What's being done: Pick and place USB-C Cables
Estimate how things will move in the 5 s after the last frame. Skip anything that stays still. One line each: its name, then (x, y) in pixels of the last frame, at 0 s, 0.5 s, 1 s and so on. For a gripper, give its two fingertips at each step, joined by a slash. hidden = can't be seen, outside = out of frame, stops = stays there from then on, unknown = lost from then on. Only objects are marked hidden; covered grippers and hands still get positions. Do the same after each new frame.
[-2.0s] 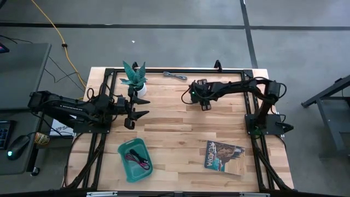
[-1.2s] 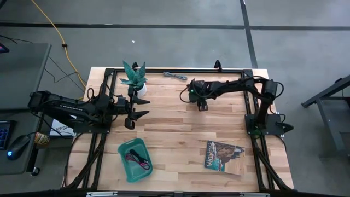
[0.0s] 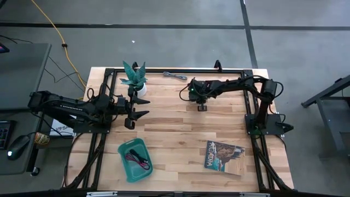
black coiled cable with red tie: hidden hidden hidden (208, 94) (206, 100) (204, 106) (203, 109) (200, 109) (186, 111) (178, 116) (177, 117)
robot's left gripper: (150, 103)/(150, 111) (150, 103)/(150, 112) (150, 103)/(150, 112) (150, 103)/(150, 112) (150, 103)/(150, 111) (150, 101)/(150, 108) (150, 101)/(150, 108) (152, 101)/(152, 109) (169, 106)/(170, 114) (176, 113)/(176, 121) (178, 115)/(178, 123)
robot's right gripper: (199, 101)/(199, 99) (202, 102)/(202, 101) (210, 102)/(210, 100) (206, 97)/(206, 96) (203, 109)/(203, 108) (200, 110)/(200, 108) (200, 111)/(200, 109) (199, 109)/(199, 108) (182, 112)/(182, 111) (176, 119)/(175, 117) (175, 119)/(175, 118)

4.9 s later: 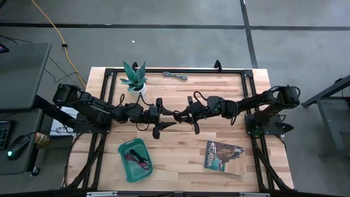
black coiled cable with red tie: (177, 117) (174, 120) (174, 120) (174, 120) (174, 120) (170, 119) (159, 113) (150, 108) (145, 109) (141, 121) (136, 136)
robot's left gripper: (177, 115)/(177, 123) (180, 117)/(180, 125) (180, 120)/(180, 121) (180, 121)/(180, 121) (180, 121)/(180, 121) (176, 119)/(176, 119) (167, 113)/(167, 113) (153, 106)/(153, 106) (150, 107)/(150, 107) (148, 124)/(148, 124) (140, 150)/(140, 150)
robot's right gripper: (176, 119)/(175, 117) (172, 122)/(172, 120) (173, 123)/(172, 121) (173, 124)/(172, 121) (173, 125)/(172, 118) (185, 125)/(183, 116) (204, 118)/(203, 109) stops

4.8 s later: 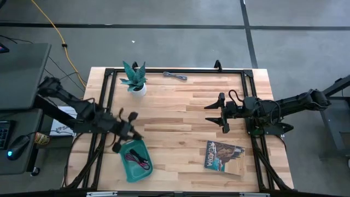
black coiled cable with red tie: (136, 136) hidden hidden hidden hidden hidden hidden (138, 155) stops
robot's left gripper: (143, 139)/(143, 139) (140, 159)/(140, 159) (141, 162)/(141, 162) (141, 163)/(140, 164) (142, 162)/(140, 164) (143, 161)/(139, 167) (144, 159)/(139, 167) (143, 154)/(139, 162) (145, 139)/(141, 149) (161, 119)/(159, 129) (151, 106)/(150, 116)

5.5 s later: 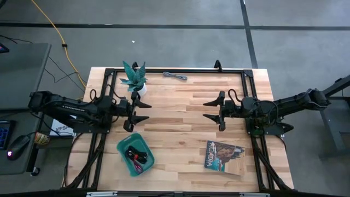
gray bundled cable: (175, 76) (175, 76) (175, 76) (175, 76) (175, 76) (174, 77) (178, 82) (180, 100) (192, 108) stops
robot's right gripper: (203, 114)/(203, 105) (201, 105)/(204, 98) (187, 86)/(193, 82) (185, 78)/(188, 76) (187, 77)/(187, 77) (185, 80)/(185, 80) (189, 91)/(189, 91) (194, 105)/(194, 105) (206, 111)/(206, 111) (196, 100)/(196, 100) (195, 102)/(196, 102)

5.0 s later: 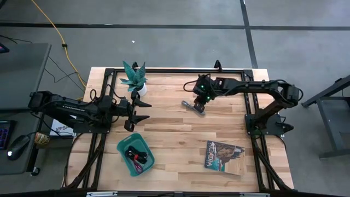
gray bundled cable: (193, 108) (193, 108) (193, 108) (193, 108) (193, 108) (193, 108) (193, 107) (196, 108) (197, 108) (190, 104) (187, 103)
robot's right gripper: (195, 102)/(196, 102) (194, 105)/(197, 99) (193, 106)/(196, 99) (194, 112)/(197, 106) (195, 113)/(197, 106) (196, 110)/(197, 107) (197, 109)/(197, 108) (200, 110)/(200, 110) (201, 114)/(201, 113) (188, 105)/(188, 104) (186, 104)/(186, 104)

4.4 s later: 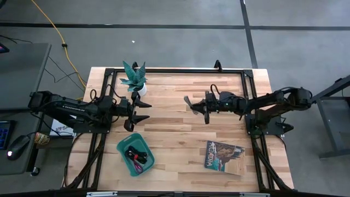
gray bundled cable: (190, 105) (188, 104) (185, 104) (178, 111) (174, 114) (172, 114) (171, 114) (170, 113) (166, 113) (157, 112) (149, 111)
robot's left gripper: (152, 107)/(150, 116) (151, 106)/(150, 115) (154, 104)/(152, 113) (173, 106)/(173, 115) (178, 110)/(178, 118) (180, 111)/(180, 117) (180, 114)/(180, 114) (180, 114)/(180, 115) (173, 114)/(173, 114) (155, 109)/(155, 109) (156, 110)/(156, 110)
robot's right gripper: (190, 108)/(190, 108) (186, 103)/(186, 103) (185, 106)/(185, 106) (177, 113)/(177, 113) (173, 117)/(173, 117) (173, 118)/(173, 118) (173, 118)/(173, 117) (173, 120)/(173, 114) (182, 118)/(183, 109) (198, 112)/(199, 104) (198, 113)/(199, 105)

